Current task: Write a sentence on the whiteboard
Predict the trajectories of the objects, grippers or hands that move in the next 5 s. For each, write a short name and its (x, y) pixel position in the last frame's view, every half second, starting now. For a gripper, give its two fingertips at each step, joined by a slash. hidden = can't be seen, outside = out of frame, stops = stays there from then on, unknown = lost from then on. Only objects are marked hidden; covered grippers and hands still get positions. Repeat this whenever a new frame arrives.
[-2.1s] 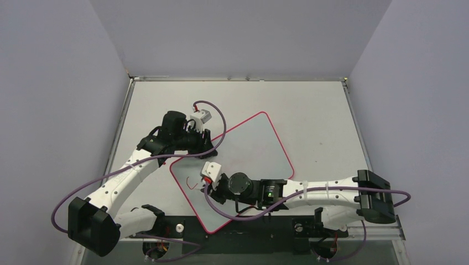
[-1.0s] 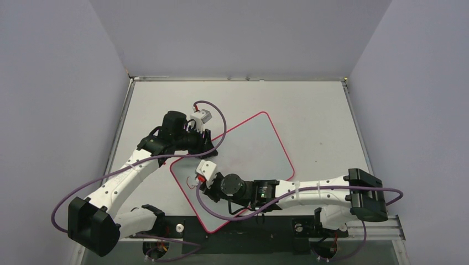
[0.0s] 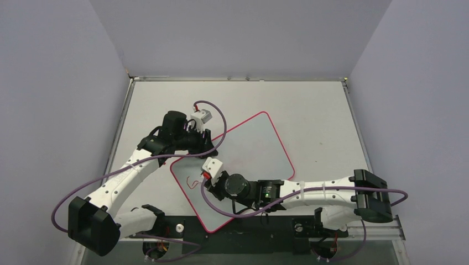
red-ink marker pen: (204, 184) (206, 186) (211, 179) (211, 175) (206, 174) (207, 176) (211, 180) (212, 175) (210, 173) (211, 172) (213, 169)
robot's right gripper: (204, 182)/(205, 180) (207, 186)/(209, 183) (209, 180)/(211, 177) (209, 175)/(211, 172) (205, 175)/(207, 172) (205, 177)/(207, 175) (210, 179)/(212, 177) (211, 173)/(213, 171) (208, 173)/(210, 171) (210, 172)/(211, 170) (216, 166)/(218, 164)

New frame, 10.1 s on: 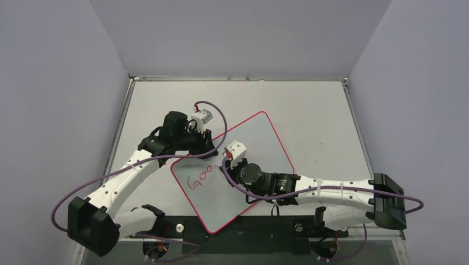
red-ink marker pen: (220, 168) (219, 169) (221, 172) (222, 169) (220, 163) (220, 164) (224, 166) (228, 166) (236, 156) (244, 150) (242, 151)
robot's right gripper: (221, 166)/(223, 165) (220, 168)/(222, 166) (221, 172)/(223, 170) (223, 167)/(225, 165) (220, 161)/(222, 159) (220, 162)/(222, 160) (224, 166)/(226, 164) (229, 167)/(231, 165) (236, 152)/(238, 151) (247, 149)/(249, 147) (243, 150)/(245, 149)

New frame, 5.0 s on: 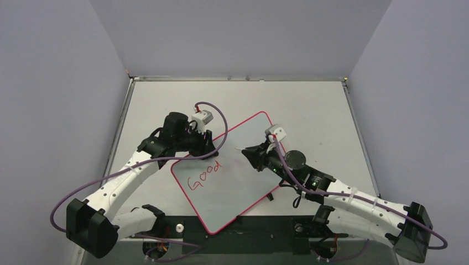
robot's right gripper: (243, 150)/(245, 149) (238, 154)/(240, 152) (236, 156)/(238, 154) (236, 156)/(238, 154) (241, 159)/(243, 157) (240, 158)/(242, 156) (236, 154)/(238, 153) (241, 157)/(243, 155) (241, 159)/(243, 158) (239, 154)/(241, 153) (238, 149)/(240, 147)

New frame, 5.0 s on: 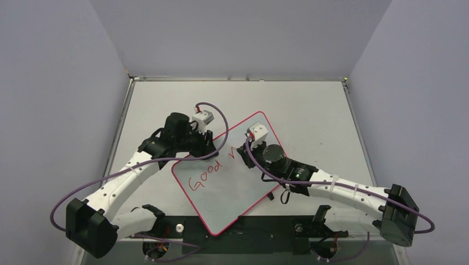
red-ink marker pen: (237, 149) (240, 149) (240, 152) (240, 155) (240, 156) (240, 151) (239, 149) (237, 148) (239, 145) (246, 140) (249, 137)
robot's right gripper: (238, 149)/(240, 147) (241, 149)/(243, 147) (240, 151)/(242, 149) (240, 151)/(242, 149) (240, 160)/(242, 158) (242, 151)/(244, 149) (237, 147)/(240, 145) (235, 147)/(238, 145) (238, 147)/(240, 146) (245, 139)/(248, 138) (250, 135)/(252, 134)

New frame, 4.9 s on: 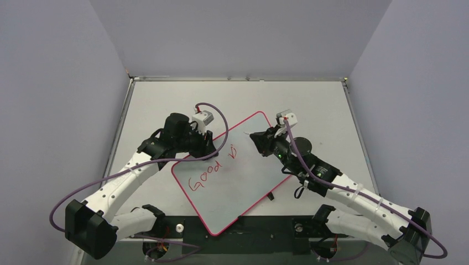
red-ink marker pen: (251, 135) (248, 142) (247, 148) (244, 151) (241, 142) (240, 142) (239, 144) (243, 150) (244, 155) (240, 151) (239, 148)
robot's right gripper: (251, 135)/(254, 134) (249, 140)/(250, 139) (248, 148)/(250, 147) (245, 150)/(247, 149) (242, 142)/(244, 140) (241, 137)/(243, 136) (239, 143)/(241, 142) (244, 152)/(246, 151) (246, 156)/(248, 155) (242, 150)/(244, 149) (239, 148)/(241, 147)

